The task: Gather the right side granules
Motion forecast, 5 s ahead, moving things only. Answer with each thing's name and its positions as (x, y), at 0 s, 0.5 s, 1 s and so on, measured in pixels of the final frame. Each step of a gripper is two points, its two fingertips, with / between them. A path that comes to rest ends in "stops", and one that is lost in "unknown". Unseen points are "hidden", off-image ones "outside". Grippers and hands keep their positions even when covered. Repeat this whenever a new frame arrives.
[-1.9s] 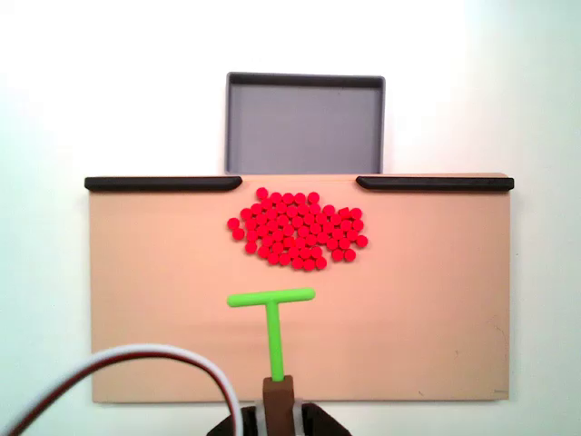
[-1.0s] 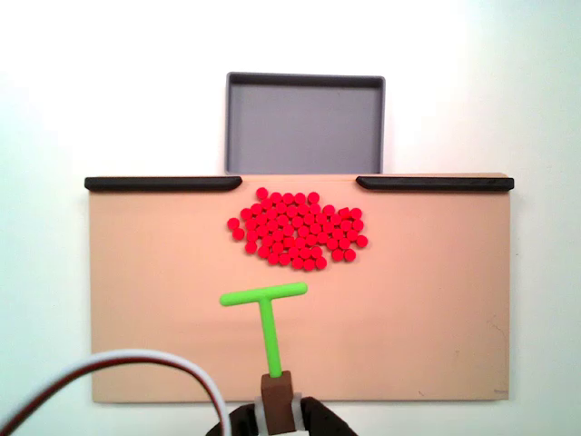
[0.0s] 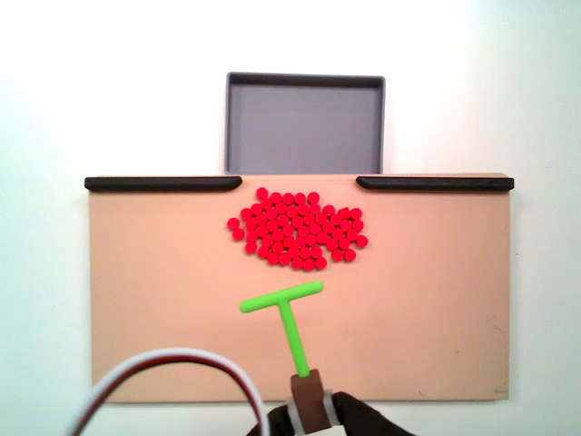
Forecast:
green T-shaped pusher with brown handle: (296, 352) (314, 374) (422, 374) (460, 317) (468, 278) (446, 276) (427, 275) (419, 267) (410, 260) (405, 255) (401, 251)
black robot gripper: (288, 406)/(331, 394) (342, 423)/(366, 387) (457, 412)/(471, 373) (492, 352)/(507, 314) (495, 312)/(510, 276) (475, 307)/(489, 271) (457, 304)/(470, 268) (450, 296)/(462, 262) (440, 288)/(452, 253) (436, 282)/(448, 248) (431, 278)/(443, 244)

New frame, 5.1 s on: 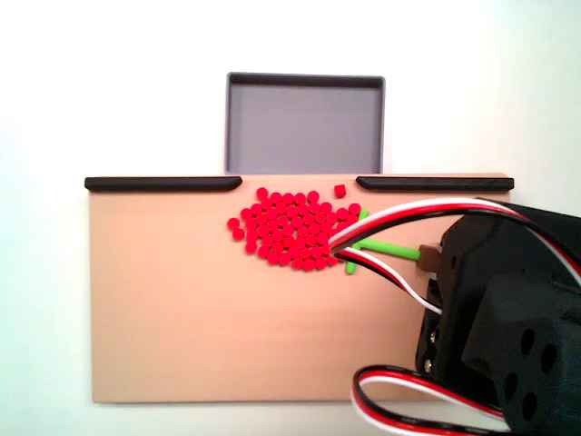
green T-shaped pusher with brown handle: (399, 251) (393, 248) (390, 247) (384, 246) (388, 247) (394, 249) (409, 262) (395, 285) (345, 304) (303, 310) (299, 310)
black robot gripper: (429, 277)/(441, 243) (423, 274)/(434, 241) (420, 272)/(430, 239) (414, 270)/(424, 237) (418, 272)/(427, 238) (425, 276)/(434, 241) (442, 295)/(455, 256) (408, 331)/(437, 301) (334, 352)/(376, 340) (284, 354)/(328, 351) (278, 352)/(322, 352)

